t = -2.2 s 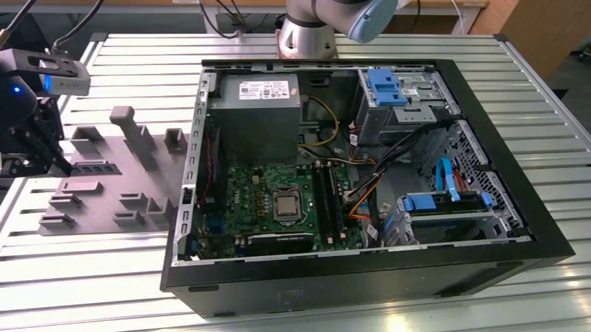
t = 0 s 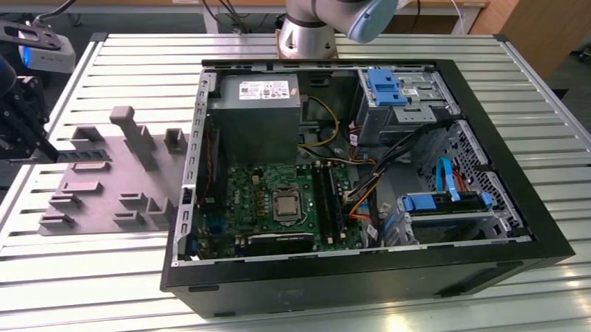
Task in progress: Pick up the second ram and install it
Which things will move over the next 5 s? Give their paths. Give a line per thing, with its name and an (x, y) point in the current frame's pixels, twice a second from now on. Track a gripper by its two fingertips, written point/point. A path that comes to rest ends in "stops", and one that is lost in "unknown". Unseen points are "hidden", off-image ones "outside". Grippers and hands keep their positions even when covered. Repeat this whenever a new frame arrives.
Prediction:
RAM stick: (58, 157) (54, 152) (50, 148) (46, 144) (42, 140) (37, 136) (32, 131) (28, 126) stops
gripper: (51, 168)/(50, 171) (48, 165)/(47, 167) (44, 161)/(43, 164) (40, 158)/(38, 160) (35, 154)/(34, 156) (31, 150)/(30, 152) (26, 145)/(25, 148) (22, 141)/(21, 144) stops

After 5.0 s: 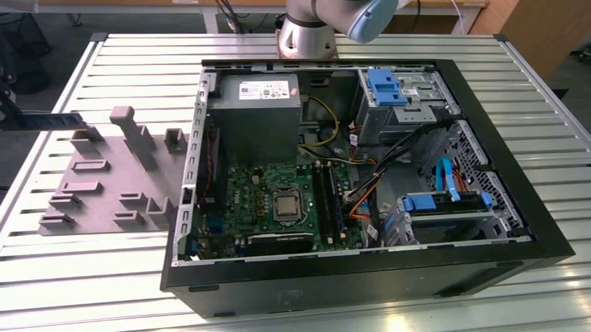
RAM stick: (26, 122) (28, 122) (29, 122) (31, 121) (33, 120) (36, 120) (38, 120) (40, 120) (42, 120) (45, 120) (48, 120)
gripper: (21, 138)/(20, 141) (24, 138)/(23, 141) (24, 137)/(22, 140) (23, 136)/(22, 139) (26, 136)/(25, 138) (29, 136)/(28, 138) (33, 136)/(31, 138) (36, 136)/(35, 138) (37, 135)/(35, 138) (38, 135)/(37, 138) (42, 135)/(41, 138)

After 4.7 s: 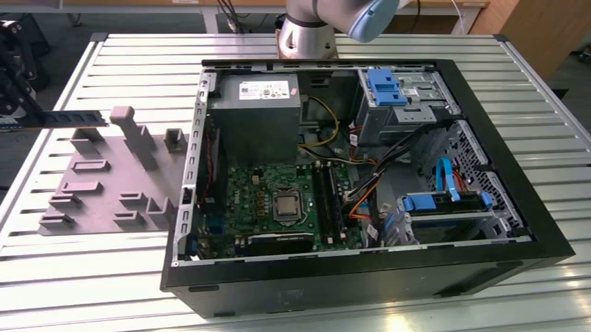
RAM stick: (46, 120) (50, 120) (53, 120) (57, 119) (60, 119) (63, 119) (66, 119) (70, 119) (74, 119) (78, 119) (81, 119)
gripper: (40, 135)/(39, 138) (44, 135)/(42, 138) (47, 135)/(46, 138) (51, 135)/(50, 137) (54, 135)/(53, 137) (58, 135)/(57, 137) (61, 134)/(60, 137) (65, 134)/(64, 137) (68, 134)/(67, 137) (72, 134)/(71, 136) (75, 134)/(74, 136)

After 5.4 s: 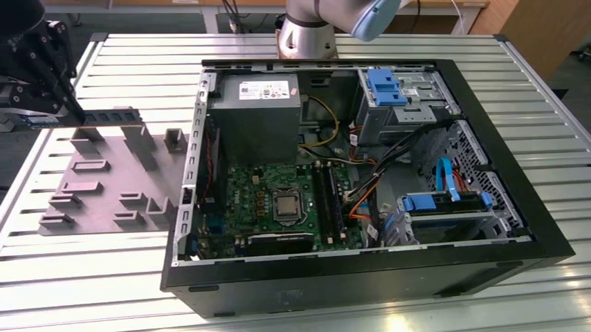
RAM stick: (84, 118) (87, 118) (91, 118) (95, 118) (100, 118) (105, 117) (110, 117) (114, 117) (119, 117) (124, 117) (130, 117)
gripper: (78, 134)/(77, 136) (81, 134)/(80, 136) (85, 134)/(84, 136) (88, 133)/(87, 136) (92, 133)/(91, 136) (97, 133)/(96, 135) (102, 133)/(102, 135) (108, 133)/(107, 135) (113, 132)/(112, 135) (119, 132)/(118, 135) (124, 132)/(123, 134)

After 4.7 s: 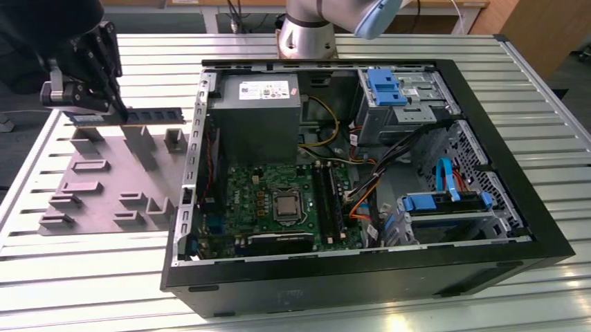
RAM stick: (127, 117) (132, 117) (137, 116) (141, 116) (146, 116) (151, 116) (157, 116) (162, 115) (166, 115) (172, 115) (178, 115)
gripper: (120, 132)/(120, 134) (125, 132)/(125, 134) (130, 132)/(130, 134) (135, 131)/(135, 134) (140, 131)/(139, 134) (145, 131)/(145, 133) (151, 131)/(150, 133) (156, 130)/(155, 133) (161, 130)/(160, 133) (166, 130)/(166, 132) (172, 130)/(172, 132)

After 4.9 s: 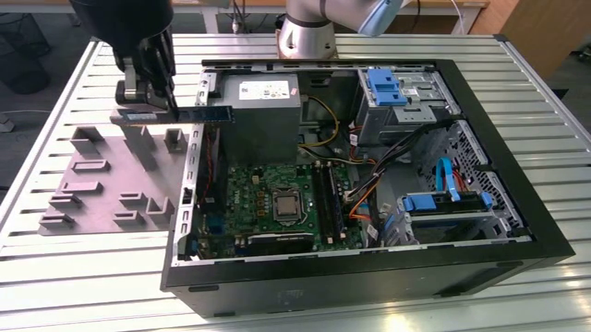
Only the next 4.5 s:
RAM stick: (176, 115) (182, 115) (187, 114) (190, 114) (191, 114) (195, 114) (202, 114) (209, 114) (210, 114) (214, 114)
gripper: (171, 130)/(171, 132) (177, 130)/(177, 132) (183, 129)/(183, 132) (185, 129)/(184, 132) (185, 129)/(185, 132) (185, 129)/(185, 132) (192, 129)/(192, 131) (202, 129)/(202, 131) (203, 128)/(203, 131) (208, 128)/(208, 131)

